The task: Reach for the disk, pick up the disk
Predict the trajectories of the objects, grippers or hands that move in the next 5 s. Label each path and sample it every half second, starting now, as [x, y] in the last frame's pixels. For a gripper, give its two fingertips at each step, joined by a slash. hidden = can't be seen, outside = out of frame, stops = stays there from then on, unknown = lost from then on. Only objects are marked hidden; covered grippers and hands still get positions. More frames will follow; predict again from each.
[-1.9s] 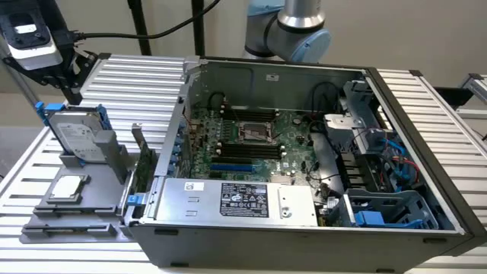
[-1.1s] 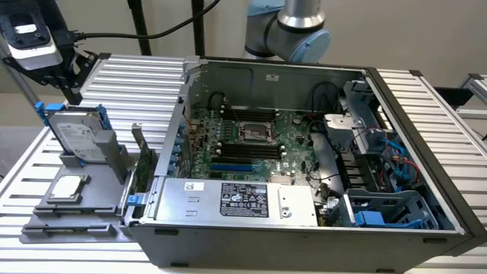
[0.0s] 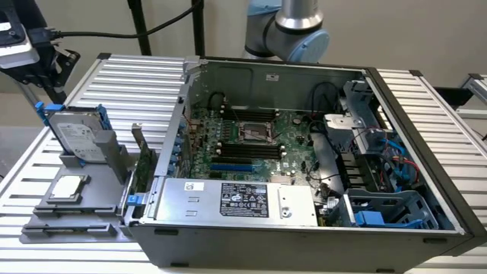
gripper: [62, 101]/[62, 101] [52, 99]/[52, 99] [49, 99]/[49, 99] stops

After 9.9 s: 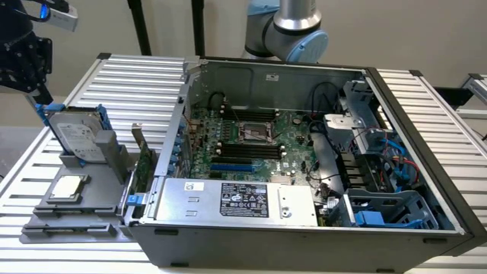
gripper: [46, 102]/[46, 102] [48, 101]/[48, 101] [50, 100]/[50, 100] [51, 99]/[49, 100] [54, 95]/[46, 105] [57, 94]/[45, 111] [60, 98]/[48, 115] [62, 101]/[50, 119] [64, 105]/[53, 123] [66, 108]/[54, 126] [67, 111]/[56, 129]

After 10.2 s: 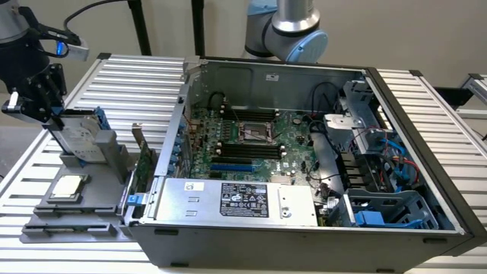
hard disk in blue caddy: [80, 136] [80, 136] [80, 134] [79, 132] [79, 127] [80, 121] [80, 115] [80, 106] [82, 96] [84, 85] [91, 74]
gripper: [64, 120]/[58, 129] [63, 120]/[58, 128] [63, 119]/[58, 127] [62, 116]/[56, 125] [60, 112]/[55, 120] [59, 105]/[53, 113] [58, 95]/[52, 104] [58, 85]/[51, 94] [56, 74]/[50, 82] [60, 62]/[53, 71] [67, 50]/[61, 59]

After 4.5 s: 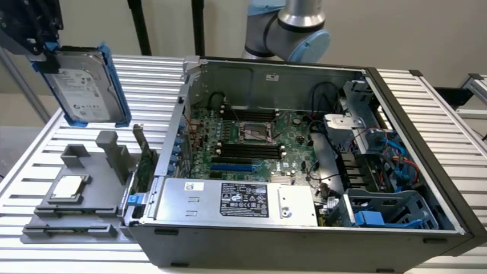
hard disk in blue caddy: [84, 85] [91, 74] [98, 63] [108, 55] [122, 50] [135, 46] [150, 44] [166, 46] [183, 50] [199, 52] [212, 54]
gripper: [60, 62]/[53, 71] [67, 50]/[61, 59] [75, 38]/[69, 45] [85, 24]/[79, 32] [99, 17]/[93, 25] [114, 14]/[109, 21] [130, 13]/[125, 21] [146, 16]/[142, 24] [163, 19]/[160, 28] [180, 23]/[177, 31] [197, 27]/[196, 35]

